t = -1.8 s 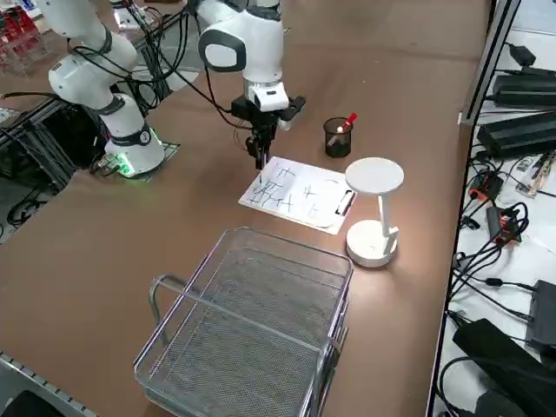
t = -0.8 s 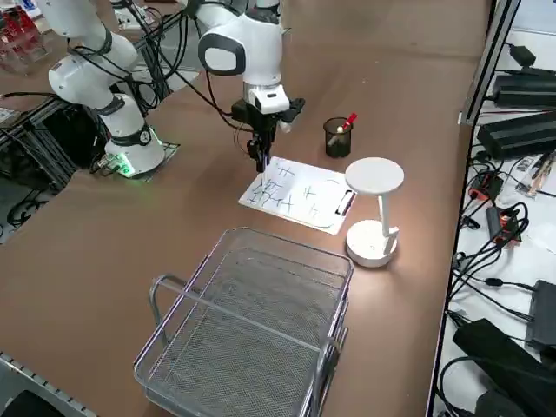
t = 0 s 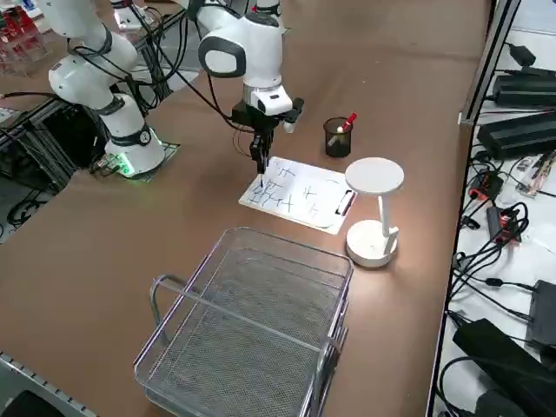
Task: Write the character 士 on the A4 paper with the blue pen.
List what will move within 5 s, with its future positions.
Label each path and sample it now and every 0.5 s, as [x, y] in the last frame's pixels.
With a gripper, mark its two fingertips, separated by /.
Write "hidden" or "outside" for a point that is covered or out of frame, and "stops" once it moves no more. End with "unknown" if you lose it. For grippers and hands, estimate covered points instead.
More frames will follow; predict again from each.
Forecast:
gripper: [262, 172]/[264, 168] [262, 174]/[263, 170] [260, 177]/[262, 173] [260, 177]/[262, 173] [260, 177]/[261, 173] [259, 176]/[261, 172] [259, 172]/[261, 168] [257, 171]/[259, 167] [255, 169]/[258, 165] [256, 167]/[258, 163] [255, 161]/[257, 158]

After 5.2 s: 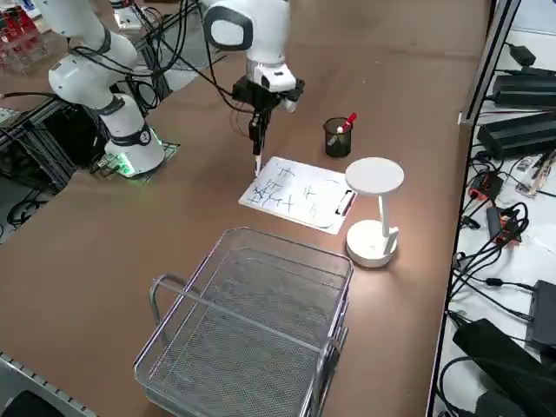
white pen with blue ink: [258, 158] [275, 137] [295, 115] [313, 97] [322, 93] [334, 93] [343, 98] [344, 106] [345, 114] [344, 119] [341, 124]
gripper: [257, 153]/[259, 149] [273, 131]/[275, 127] [292, 109]/[295, 105] [311, 85]/[314, 81] [319, 81]/[323, 78] [332, 84]/[336, 80] [341, 95]/[345, 91] [341, 105]/[345, 102] [343, 110]/[346, 106] [341, 116]/[344, 112] [336, 122]/[342, 114]

